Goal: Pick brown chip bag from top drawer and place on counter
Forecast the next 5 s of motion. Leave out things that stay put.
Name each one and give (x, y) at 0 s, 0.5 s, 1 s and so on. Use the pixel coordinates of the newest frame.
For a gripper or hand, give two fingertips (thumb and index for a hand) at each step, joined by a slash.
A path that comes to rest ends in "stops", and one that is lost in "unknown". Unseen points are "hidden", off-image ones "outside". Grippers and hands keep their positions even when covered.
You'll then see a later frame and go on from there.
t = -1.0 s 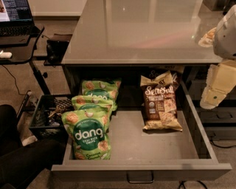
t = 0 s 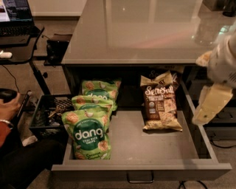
robot gripper: (197, 123)/(197, 62) (186, 128)/(188, 74) (180, 128)/(182, 79) (175, 126)/(181, 80) (170, 123)/(180, 81) (166, 119)/(179, 81) (162, 116)/(177, 80) (158, 114)/(175, 83) (155, 113)/(173, 86) (153, 114)/(170, 90) (152, 112)/(167, 92)
human hand: (1, 100)/(19, 94) (8, 95)/(27, 90) outside outside outside outside (1, 110)/(7, 106) (1, 115)/(8, 110) (1, 119)/(8, 114) (1, 120)/(7, 116) (1, 121)/(7, 117)

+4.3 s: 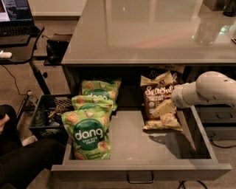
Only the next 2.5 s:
brown Sea Salt chip bag: (160, 102) (159, 103) (157, 105) (156, 105) (156, 104) (157, 102)
robot gripper: (153, 115)/(171, 89) (153, 113)/(168, 91) (152, 111)/(166, 93) (152, 109)/(163, 95) (154, 106)/(160, 99) (157, 104)/(162, 98)

